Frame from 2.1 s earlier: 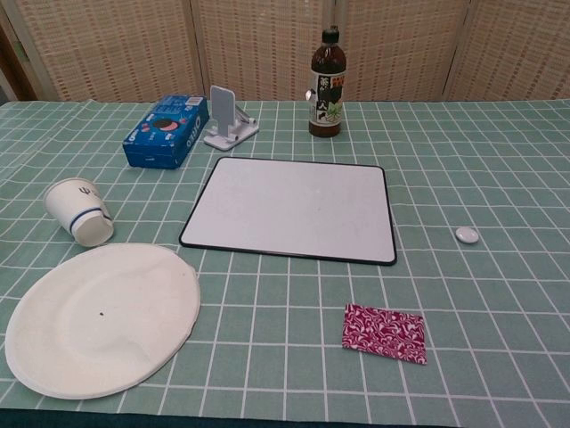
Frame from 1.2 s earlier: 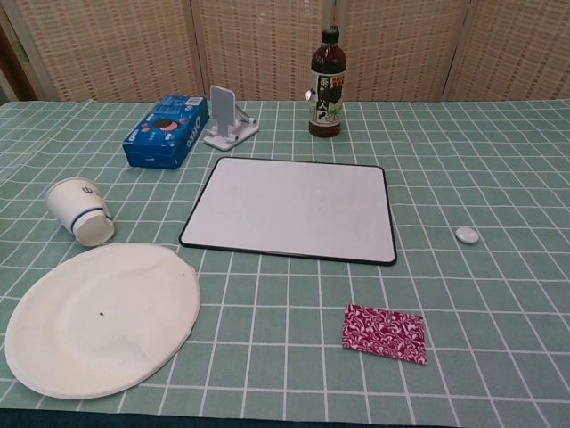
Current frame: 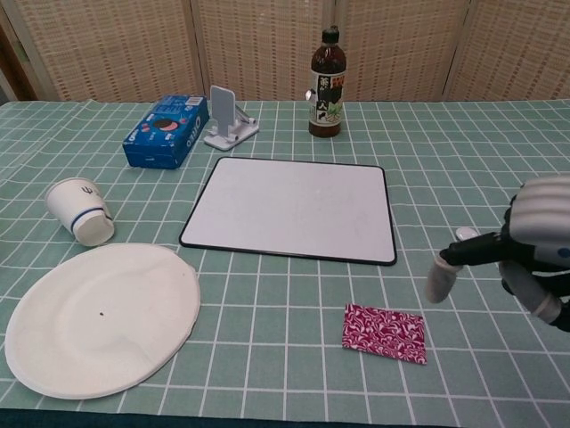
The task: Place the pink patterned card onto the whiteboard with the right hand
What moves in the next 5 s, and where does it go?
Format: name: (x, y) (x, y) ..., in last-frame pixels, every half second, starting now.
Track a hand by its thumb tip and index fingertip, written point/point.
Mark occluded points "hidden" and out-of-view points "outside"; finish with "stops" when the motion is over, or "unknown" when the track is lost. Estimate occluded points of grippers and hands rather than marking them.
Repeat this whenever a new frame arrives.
pink patterned card: (384, 333) (384, 333) (384, 333) (392, 314) (403, 293) (411, 284) (411, 284) (414, 288) (421, 298) (424, 289) (425, 271)
right robot hand: (506, 266)/(434, 297) (452, 317)/(400, 345) (449, 326)/(407, 354) (454, 306)/(415, 333) (466, 276)/(426, 301) (462, 253)/(422, 278) (434, 251)/(399, 276) (438, 264)/(404, 289) (474, 286)/(433, 310) (485, 277)/(447, 303) (486, 257)/(452, 282)

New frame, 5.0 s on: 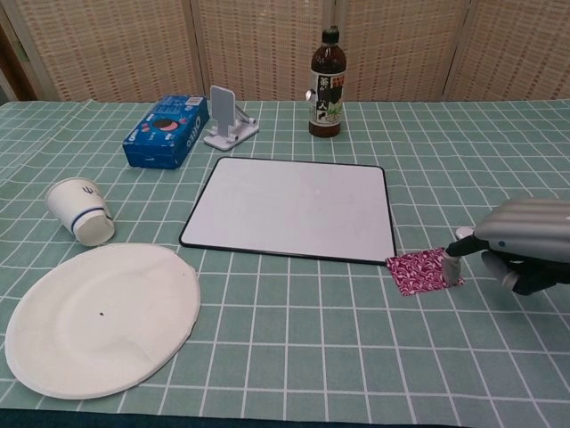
pink patterned card: (425, 271) (426, 269) (426, 269) (426, 269) (426, 269) (425, 269) (424, 273) (418, 251) (374, 211) (345, 201) (339, 222)
right robot hand: (486, 257)/(452, 282) (491, 255)/(450, 227) (471, 277)/(420, 232) (462, 283)/(416, 240) (462, 287)/(417, 246) (459, 284)/(420, 247) (458, 283)/(420, 249) (449, 260)/(417, 227) (407, 218)/(379, 189) (381, 204)/(350, 175) (404, 200)/(370, 167)

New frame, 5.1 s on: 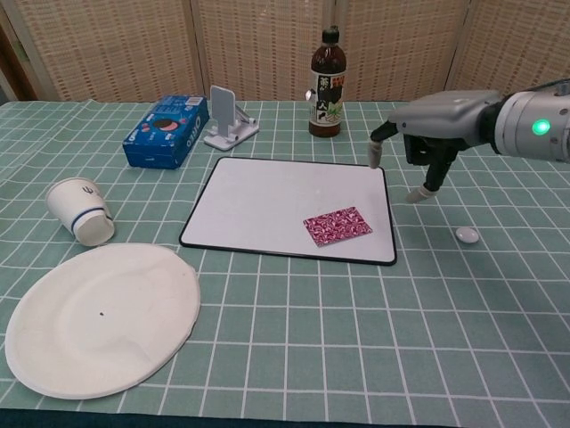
round white magnet: (467, 235) (467, 235) (467, 235) (467, 235) (468, 234) (447, 218) (397, 193) (362, 204) (349, 221) (346, 226) (346, 226)
right robot hand: (409, 199)/(374, 166) (465, 223)/(431, 196) (493, 243)/(462, 223) (480, 245)/(455, 226) (476, 245)/(455, 227) (454, 229)/(435, 213) (405, 203)/(387, 186) (369, 213)/(352, 197) (357, 224)/(336, 207) (379, 201)/(351, 179) (476, 157)/(445, 130)

